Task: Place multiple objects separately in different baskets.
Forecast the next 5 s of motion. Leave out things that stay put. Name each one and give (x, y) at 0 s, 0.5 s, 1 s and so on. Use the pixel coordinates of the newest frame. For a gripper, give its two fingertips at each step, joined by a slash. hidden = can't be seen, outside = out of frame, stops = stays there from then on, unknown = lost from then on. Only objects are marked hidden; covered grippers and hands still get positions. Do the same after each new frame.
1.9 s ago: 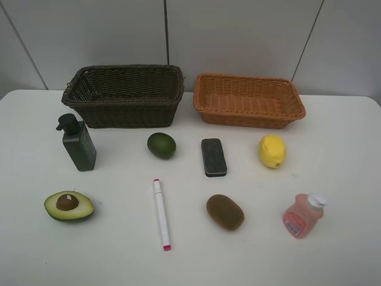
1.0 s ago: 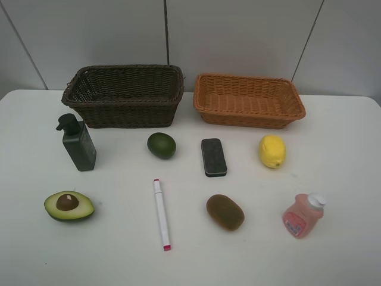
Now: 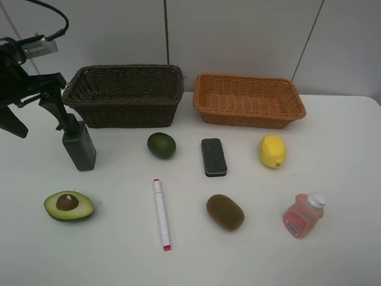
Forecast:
dark green pump bottle: (78, 143) (84, 141) (84, 141) (83, 137) (80, 96) (82, 52) (101, 74) (119, 84) stops
left gripper: (25, 137)/(66, 127) (54, 134)/(91, 122) (70, 147)/(105, 135) (73, 144)/(97, 134) (71, 101)/(89, 94) (73, 55)/(90, 50) (95, 78)/(111, 72) (104, 83)/(126, 74) (91, 73)/(122, 62) (93, 119)/(130, 111) (116, 172)/(154, 172)

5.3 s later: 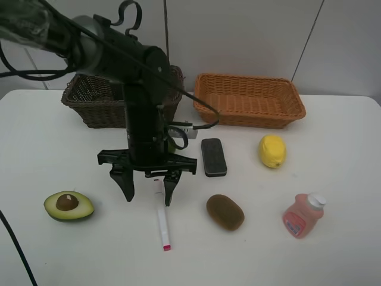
white marker with pink ends: (162, 214) (162, 214) (150, 217) (154, 129) (142, 61) (142, 84) (153, 94) stops
left gripper: (129, 201)/(167, 206) (142, 200)/(174, 205) (152, 200)/(163, 201) (152, 110)/(162, 110) (136, 40)/(144, 39) (128, 53)/(149, 54) (123, 71)/(153, 77) (122, 108)/(140, 119) (49, 181)/(97, 184) (30, 209)/(87, 205) (42, 213)/(94, 204)

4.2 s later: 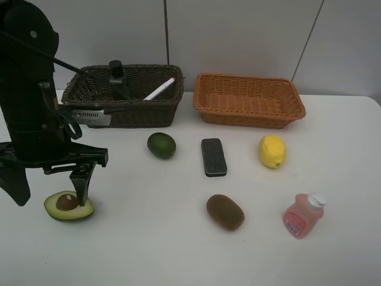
avocado half with pit: (69, 206) (69, 206) (70, 207) (70, 208) (70, 214) (76, 205) (137, 95) (198, 63) (225, 93) (232, 94) (236, 95)
left gripper: (22, 206)/(82, 206) (34, 210)/(89, 205) (46, 215)/(96, 203) (55, 221)/(101, 205) (52, 224)/(92, 214) (57, 214)/(94, 206) (124, 102)/(152, 94) (187, 68)/(210, 59) (212, 68)/(240, 66) (197, 61)/(228, 63) (179, 66)/(204, 74)

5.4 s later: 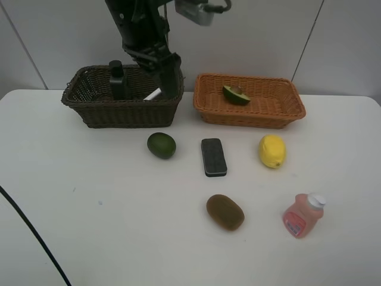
whole dark green avocado: (161, 145) (161, 145) (161, 145) (161, 145) (161, 145) (161, 145) (161, 145) (157, 145) (155, 138) (164, 107) (192, 74)
left gripper: (162, 85)/(173, 98) (157, 123)/(168, 139) (157, 134)/(171, 149) (158, 138)/(171, 154) (157, 141)/(170, 157) (157, 142)/(169, 159) (158, 142)/(170, 159) (157, 141)/(169, 156) (158, 134)/(170, 147) (167, 101)/(183, 113) (191, 66)/(208, 73)

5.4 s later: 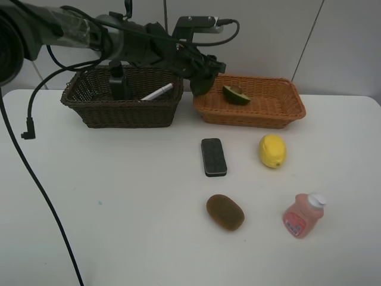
whole dark green avocado: (202, 83) (228, 100) stops
left gripper: (196, 76)/(213, 80) (208, 66)/(229, 70) (174, 61)/(206, 65) (81, 70)/(113, 73) (0, 83)/(27, 86) outside outside outside outside outside outside

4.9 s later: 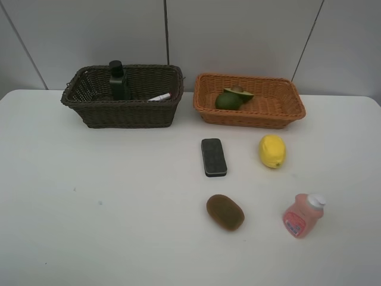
yellow lemon: (272, 151) (272, 151) (272, 151) (272, 151) (272, 151) (278, 151) (282, 102) (278, 94) (277, 99) (278, 101) (279, 101)
right gripper: outside (327, 155)/(376, 159) (285, 154)/(323, 152) (266, 143)/(302, 144) (256, 153)/(289, 153) (262, 160)/(290, 157) (265, 109)/(296, 105) (261, 104)/(293, 101) (263, 116)/(299, 117) (219, 149)/(258, 144) (188, 157)/(227, 150)

